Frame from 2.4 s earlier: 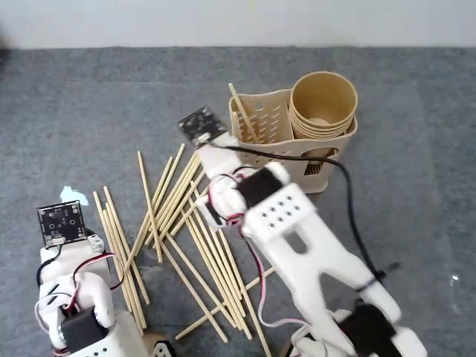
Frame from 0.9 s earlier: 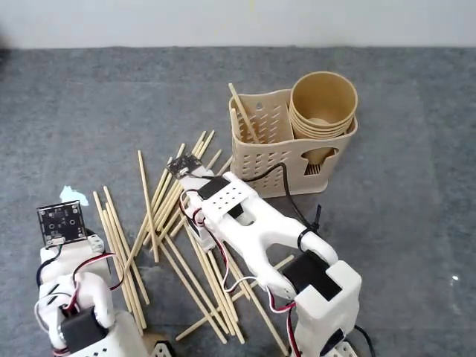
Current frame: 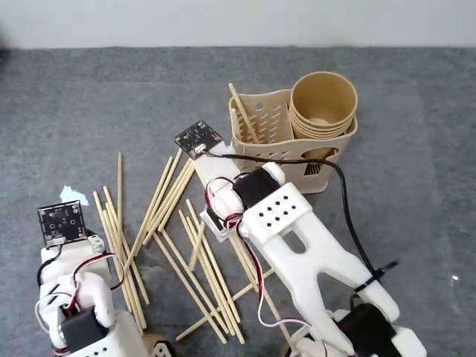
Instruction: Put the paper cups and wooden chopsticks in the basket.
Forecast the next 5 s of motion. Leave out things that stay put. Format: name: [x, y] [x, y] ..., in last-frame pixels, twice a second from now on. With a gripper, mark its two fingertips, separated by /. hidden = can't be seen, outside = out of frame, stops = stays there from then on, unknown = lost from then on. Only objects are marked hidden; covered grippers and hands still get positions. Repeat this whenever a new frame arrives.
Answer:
wooden chopstick: [226, 227] [209, 159] [217, 74] [250, 43] [255, 83] [246, 133] [244, 143] stops
wooden chopstick: [262, 289] [245, 220] [213, 151] [221, 198] [228, 188] [228, 188] [228, 188] [228, 188] [228, 188] [228, 188] hidden
wooden chopstick: [208, 199] [208, 197] [210, 195] [210, 195] [210, 195] [210, 195] [210, 195] [210, 195] [210, 195] [212, 195] [209, 213]
wooden chopstick: [207, 213] [214, 213] [218, 213] [218, 213] [218, 213] [218, 213] [218, 213] [218, 213] [218, 213] [219, 214] [217, 230]
right gripper: [225, 230]/[231, 225] [203, 155]/[211, 150] [209, 57]/[220, 52] [242, 23]/[254, 20] [250, 63]/[265, 59] [241, 99]/[271, 89] [210, 201]/[237, 186] [202, 210]/[228, 197] [198, 215]/[223, 205] [199, 217]/[222, 208] [205, 221]/[216, 217]

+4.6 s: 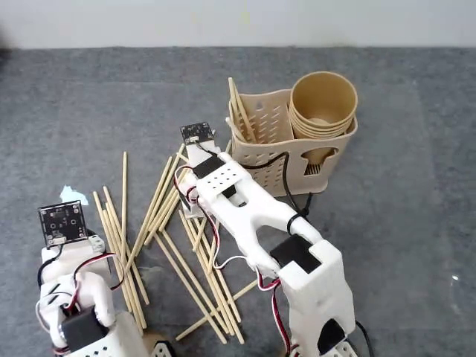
wooden chopstick: [228, 188] hidden [231, 197] [231, 214] [222, 233] stops
wooden chopstick: [212, 196] [208, 217] [217, 222] [212, 187] [221, 134] [242, 98] [260, 67] [259, 65] [254, 94] [246, 128] [246, 128]
wooden chopstick: [219, 214] [216, 234] [227, 241] [224, 202] [225, 138] [246, 101] [263, 70] [262, 68] [256, 95] [248, 122] [248, 122]
right gripper: [199, 217]/[222, 208] [207, 222]/[215, 219] [213, 222]/[220, 218] [209, 192]/[218, 187] [214, 137]/[227, 129] [235, 97]/[248, 91] [251, 62]/[265, 58] [250, 56]/[264, 52] [245, 85]/[262, 79] [238, 118]/[275, 97] [216, 202]/[250, 186]

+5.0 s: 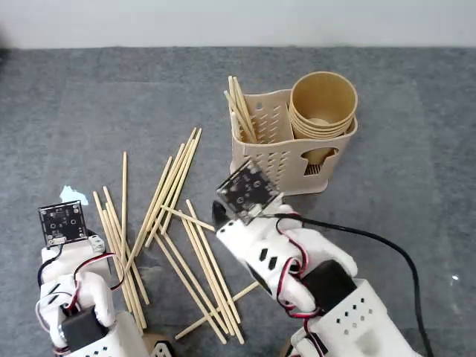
wooden chopstick: [222, 233] [222, 233] [222, 233] [224, 231] [227, 228] [230, 226] stops
wooden chopstick: [207, 272] [207, 272] [207, 272] [209, 271] [212, 270] [212, 247] [207, 190] [190, 147] [209, 220] [235, 274] [256, 283]
wooden chopstick: [214, 280] [214, 280] [215, 280] [218, 279] [222, 277] [222, 253] [214, 194] [195, 158] [220, 89] [246, 41] [250, 87]
wooden chopstick: [213, 261] [213, 261] [213, 261] [214, 260] [216, 259] [215, 235] [210, 174] [191, 138] [216, 73] [244, 28] [253, 79]
right gripper: [216, 202]/[250, 186] [209, 254]/[235, 237] [202, 266]/[221, 252] [204, 264]/[218, 254] [207, 260]/[217, 253] [207, 236]/[215, 230] [201, 179]/[210, 173] [182, 133]/[196, 126] [207, 66]/[222, 59] [235, 17]/[251, 11] [249, 47]/[274, 42]

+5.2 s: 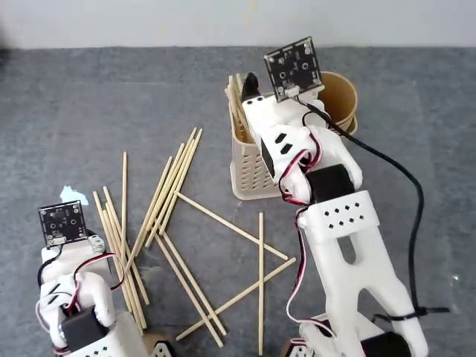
wooden chopstick: [261, 283] [254, 283] [255, 283] [256, 283] [256, 283] [256, 283] [256, 283] [256, 283] [263, 293] [273, 297] [274, 297]
wooden chopstick: [188, 291] [188, 291] [188, 291] [188, 291] [188, 291] [188, 291] [187, 292] [186, 274] [208, 281] [204, 268] [199, 210]
wooden chopstick: [194, 283] [194, 283] [194, 283] [194, 283] [194, 283] [194, 283] [191, 286] [187, 271] [208, 278] [205, 264] [201, 208]
wooden chopstick: [236, 298] [236, 298] [236, 298] [236, 298] [236, 298] [236, 298] [236, 298] [236, 298] [239, 306] [243, 309] [243, 310]
wooden chopstick: [162, 196] [162, 196] [162, 196] [162, 196] [162, 196] [162, 196] [162, 196] [158, 196] [165, 195] [173, 195] [153, 203]
left gripper: [80, 257]/[89, 254] [80, 257]/[89, 254] [83, 262]/[91, 260] [85, 268]/[94, 266] [81, 274]/[90, 272] [83, 278]/[92, 276] stops
right gripper: [250, 74]/[281, 68] [238, 135]/[271, 123] [225, 195]/[255, 180] [211, 254]/[238, 236] [191, 265]/[214, 244] [184, 279]/[204, 258] [184, 288]/[197, 268] [186, 277]/[192, 271] [198, 277]/[203, 271] [189, 257]/[196, 251] [187, 206]/[196, 199]

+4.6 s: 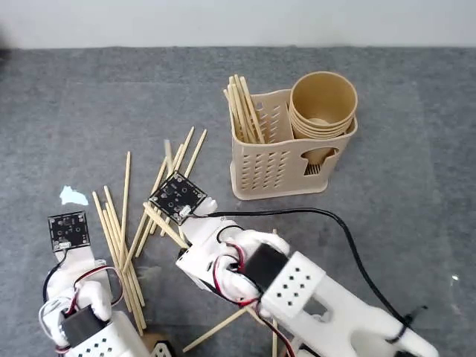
wooden chopstick: [234, 227] [234, 227] [234, 227] [234, 227] [234, 227] [234, 227] [234, 227] [234, 227] [234, 227] [238, 223] [243, 219]
wooden chopstick: [203, 265] [203, 190] [223, 106] [247, 76] [251, 87] [250, 107] [249, 123] stops
wooden chopstick: [204, 261] [205, 188] [225, 106] [248, 76] [253, 86] [252, 105] [252, 120] stops
wooden chopstick: [175, 195] [154, 203] stops
right gripper: [187, 253]/[194, 247] [190, 184]/[200, 177] [208, 89]/[219, 84] [236, 61]/[247, 57] [245, 115]/[261, 108] [248, 191]/[271, 180] [253, 252]/[280, 238] [259, 257]/[284, 244] [262, 262]/[284, 251] [262, 262]/[275, 256] [260, 253]/[267, 250]

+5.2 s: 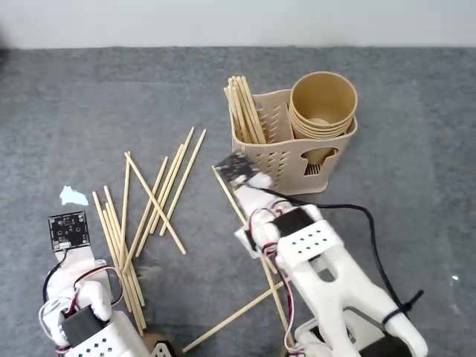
wooden chopstick: [243, 219] hidden hidden [243, 221] [237, 224] [231, 227] [225, 230] [228, 230] [232, 231] stops
wooden chopstick: [275, 295] [268, 271] hidden [223, 250] [223, 250] [222, 251] [222, 251] [222, 247] [223, 243] stops
wooden chopstick: [243, 310] [243, 310] [241, 306] [245, 312] [245, 312] [245, 312] [245, 312] [247, 315] [250, 317] stops
right gripper: [257, 249]/[264, 245] [225, 216]/[231, 211] [219, 216]/[227, 210] [225, 225]/[242, 213] [222, 229]/[238, 217] [218, 234]/[235, 221] [215, 238]/[231, 225] [212, 237]/[227, 225] [209, 237]/[222, 225] stops

